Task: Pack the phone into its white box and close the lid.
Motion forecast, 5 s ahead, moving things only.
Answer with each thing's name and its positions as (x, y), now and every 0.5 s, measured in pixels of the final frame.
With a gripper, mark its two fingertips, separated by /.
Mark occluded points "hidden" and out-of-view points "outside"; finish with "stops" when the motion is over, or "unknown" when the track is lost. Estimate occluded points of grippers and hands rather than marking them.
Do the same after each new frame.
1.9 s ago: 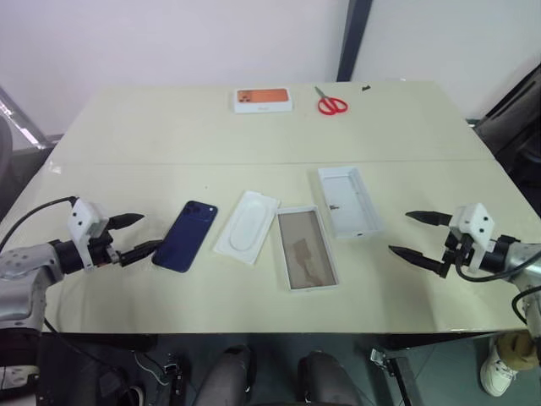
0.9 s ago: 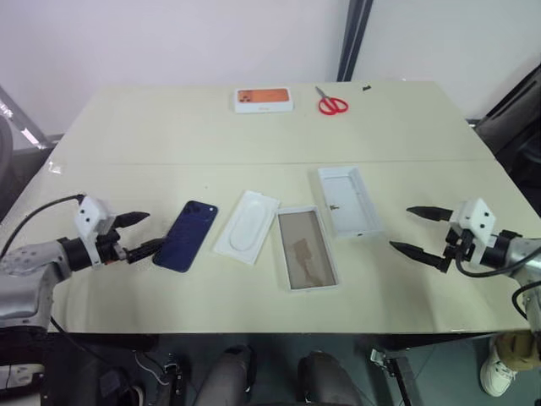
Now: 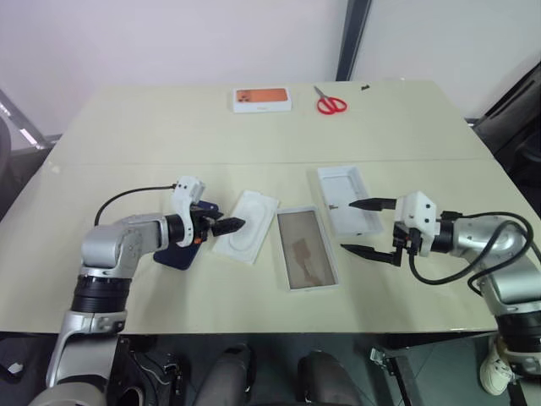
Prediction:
white insert tray: (246, 227) (248, 227) (251, 228) (252, 230) (250, 217) (248, 206) (256, 184) (271, 193) (281, 194) (292, 205) (290, 205)
white box base with brown interior: (307, 248) (308, 248) (312, 249) (313, 250) (313, 250) (308, 241) (295, 212) (292, 206) stops
left gripper: (225, 214)/(246, 222) (237, 222)/(245, 222) (238, 228)/(243, 226) (236, 231)/(241, 228) (234, 220)/(238, 218) (232, 209)/(236, 207) (240, 190)/(245, 187) (255, 199)/(259, 196) (265, 200)/(269, 197) (273, 198)/(280, 197) (250, 192)/(262, 201)
right gripper: (348, 204)/(340, 244) (350, 204)/(340, 244) (349, 204)/(339, 244) (349, 205)/(339, 245) (317, 235)/(313, 278) (305, 268)/(304, 281) (288, 235)/(287, 246) (333, 212)/(328, 233) (345, 211)/(338, 235) (336, 207)/(329, 229) (307, 211)/(304, 224)

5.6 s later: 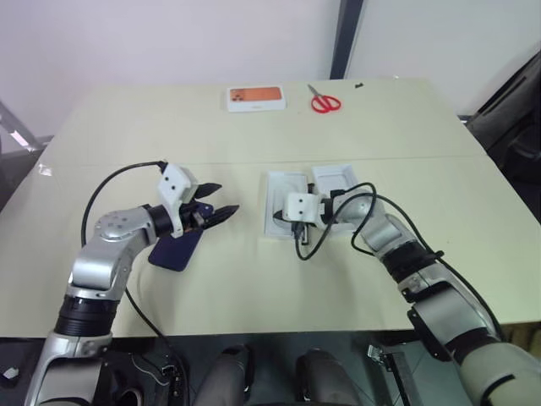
dark blue phone: (181, 236) (178, 237) (174, 238) (173, 238) (186, 243) (202, 242) (209, 240) (209, 240) (206, 238) (203, 238) (198, 228)
left gripper: (222, 185)/(240, 206) (195, 189)/(213, 204) (170, 208)/(183, 215) (163, 230)/(168, 228) (177, 238)/(184, 235) (189, 237)/(196, 235) (198, 233)/(207, 231) (203, 234)/(211, 232) (214, 239)/(223, 236) (205, 244)/(211, 242) (199, 236)/(205, 233)
right gripper: (273, 215)/(274, 217) (269, 191)/(270, 193) (231, 196)/(233, 198) (190, 234)/(191, 238) (203, 234)/(204, 238) (218, 231)/(218, 234) (225, 232)/(226, 235) (226, 233)/(227, 236) (223, 233)/(224, 236) (221, 234)/(222, 237) (220, 221)/(218, 229)

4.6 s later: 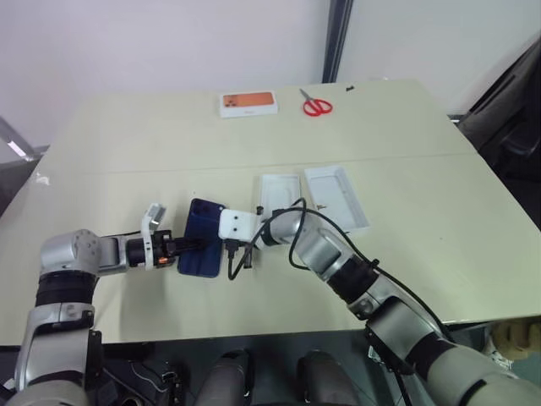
dark blue phone: (203, 238) (197, 225) (199, 215) (209, 214) (211, 216) (211, 217) (211, 215) (221, 210) (238, 219) (247, 224) (256, 228)
white insert tray: (280, 207) (280, 207) (280, 206) (279, 205) (280, 205) (280, 207) (276, 211) (266, 221) (258, 229) stops
white box base with brown interior: (280, 209) (280, 208) (280, 208) (279, 206) (280, 206) (280, 209) (276, 213) (266, 222) (258, 231) stops
left gripper: (203, 245)/(209, 243) (199, 232)/(204, 230) (201, 222)/(207, 219) (213, 220)/(218, 218) (215, 222)/(220, 220) (215, 224)/(220, 222) (213, 222)/(218, 219) (223, 217)/(228, 214) (240, 225)/(245, 222) (246, 229)/(254, 225) (241, 231)/(248, 225)
right gripper: (221, 234)/(221, 238) (219, 217)/(217, 227) (239, 212)/(235, 228) (279, 229)/(278, 245) (276, 234)/(276, 237) (275, 237)/(274, 250) (273, 242)/(272, 246) (283, 236)/(281, 249) (302, 225)/(299, 248) (301, 208)/(296, 233) (299, 207)/(293, 231)

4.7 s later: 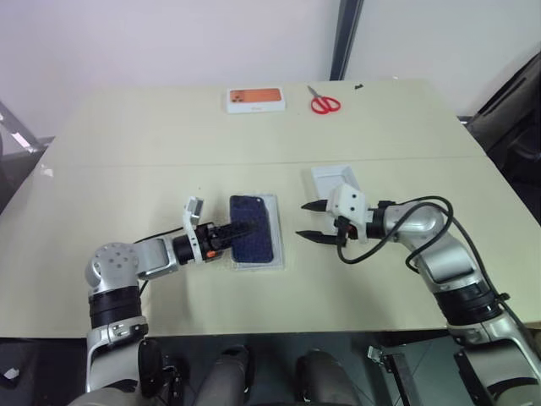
dark blue phone: (251, 228) (259, 228) (259, 229) (271, 230) (302, 231) (328, 234) (331, 236) (329, 237) stops
white insert tray: (259, 231) (259, 231) (260, 231) (272, 231) (303, 232) (329, 235) (332, 237) (330, 237) stops
white box base with brown interior: (259, 233) (259, 232) (260, 232) (272, 232) (303, 233) (329, 236) (332, 238) (330, 238) stops
white box lid with blue phone picture: (341, 200) (341, 200) (343, 200) (347, 201) (361, 201) (373, 200) (374, 199) (372, 199) (368, 200) stops
left gripper: (247, 232)/(257, 226) (237, 231)/(242, 224) (229, 230)/(233, 227) (242, 228)/(246, 227) (277, 227)/(280, 225) (301, 231)/(304, 230) (303, 232)/(307, 231) (291, 226)/(296, 233) (274, 217)/(281, 237) (256, 208)/(266, 242) (253, 205)/(266, 236)
right gripper: (300, 207)/(295, 232) (298, 206)/(292, 231) (292, 215)/(289, 224) (296, 220)/(295, 223) (325, 223)/(325, 226) (349, 225)/(349, 228) (352, 227)/(352, 230) (354, 225)/(351, 229) (358, 218)/(352, 226) (363, 212)/(353, 222) (363, 222)/(359, 227)

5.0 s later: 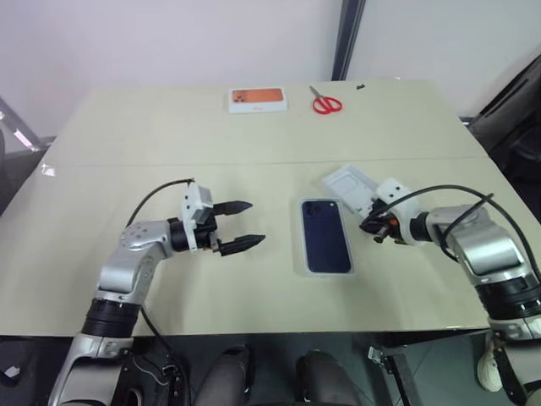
white box lid with blue phone picture: (365, 199) (376, 199) (381, 204) (381, 203) (378, 203) (349, 160) (300, 164) (277, 206) (285, 223) (302, 227) (306, 232)
left gripper: (253, 205)/(266, 236) (254, 201)/(268, 230) (254, 199)/(269, 227) (258, 201)/(274, 229) (261, 204)/(277, 231) (256, 197)/(274, 223) (246, 184)/(266, 207) (247, 196)/(259, 210) (267, 212)/(272, 218) (294, 221)/(297, 222) (293, 222)/(295, 224)
right gripper: (363, 222)/(359, 227) (374, 222)/(372, 225) (370, 222)/(368, 225) (361, 227)/(358, 230) (363, 225)/(361, 231) (343, 184)/(340, 185) (298, 190)/(295, 187) (278, 226)/(275, 224) (299, 223)/(296, 221) (339, 200)/(335, 197) (345, 200)/(343, 199)

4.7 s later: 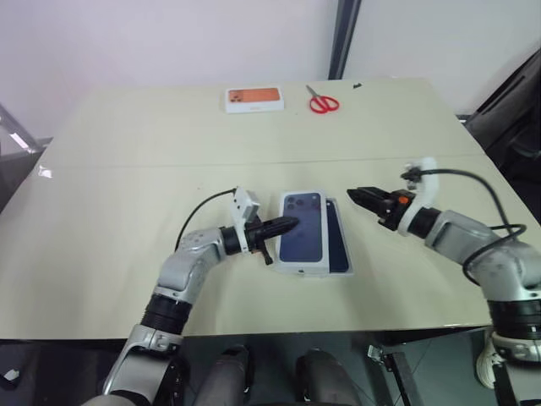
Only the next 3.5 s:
white box lid with blue phone picture: (303, 233) (308, 231) (313, 230) (319, 231) (324, 233) stops
left gripper: (297, 219)/(299, 221) (290, 224)/(292, 226) (283, 229)/(286, 231) (289, 229)/(292, 231) (294, 232)/(297, 233) (300, 233)/(303, 234) (308, 228)/(310, 230) (315, 223)/(318, 225)
right gripper: (349, 193)/(347, 190) (342, 205)/(340, 205) (336, 217)/(334, 220) (342, 222)/(341, 224) (349, 227)/(347, 229) (352, 232)/(351, 235) (343, 234)/(341, 237) (333, 236)/(332, 239)

